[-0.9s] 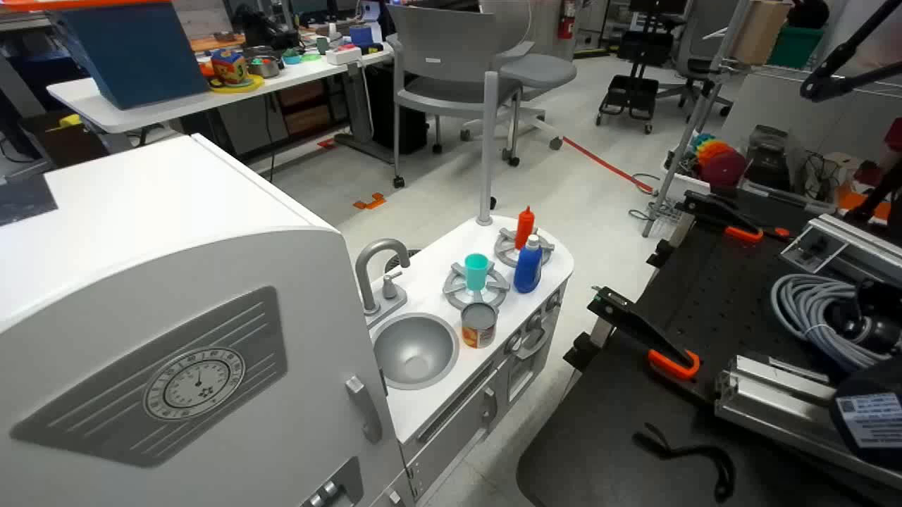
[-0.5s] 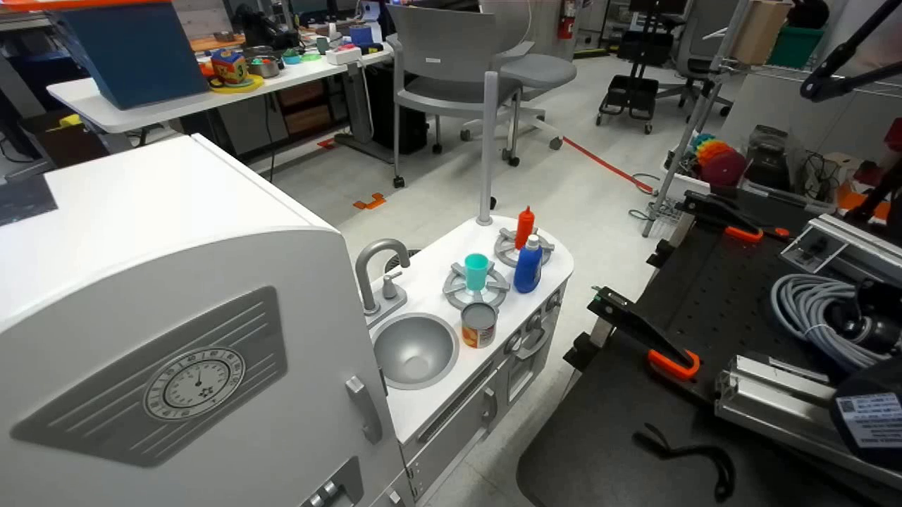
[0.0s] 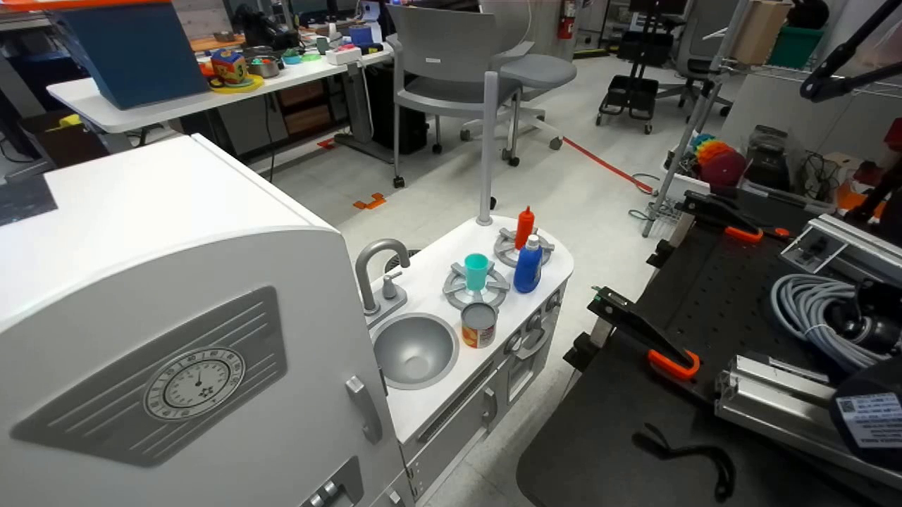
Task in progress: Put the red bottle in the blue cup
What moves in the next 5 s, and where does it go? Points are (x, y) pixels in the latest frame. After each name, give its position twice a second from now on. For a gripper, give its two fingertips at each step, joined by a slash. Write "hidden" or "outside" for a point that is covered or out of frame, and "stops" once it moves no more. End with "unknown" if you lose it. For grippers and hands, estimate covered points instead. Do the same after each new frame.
gripper: outside outside (497, 37)/(444, 45) (517, 123)/(475, 139) (540, 170)/(505, 190) (554, 192)/(521, 215) (544, 200)/(509, 220) (528, 204)/(492, 217) (540, 210)/(503, 222) (540, 217)/(510, 227) (532, 226)/(517, 230)

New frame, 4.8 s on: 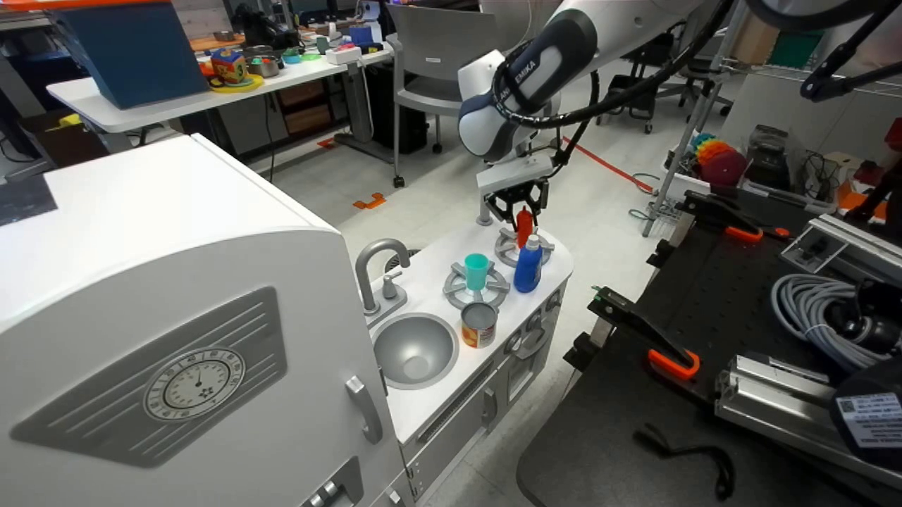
red bottle: (524, 228) (501, 223) (459, 229) (443, 236) (462, 239) (480, 233) (483, 232) (480, 235) (479, 243) (478, 253) (478, 263)
gripper: (537, 224)/(518, 230) (514, 222)/(499, 225) (448, 221)/(431, 224) (452, 235)/(435, 238) (473, 239)/(455, 243) (493, 230)/(475, 233) (495, 229)/(477, 232) (492, 231)/(474, 234) (490, 244)/(473, 247) (489, 253)/(472, 256) (491, 255)/(462, 260)

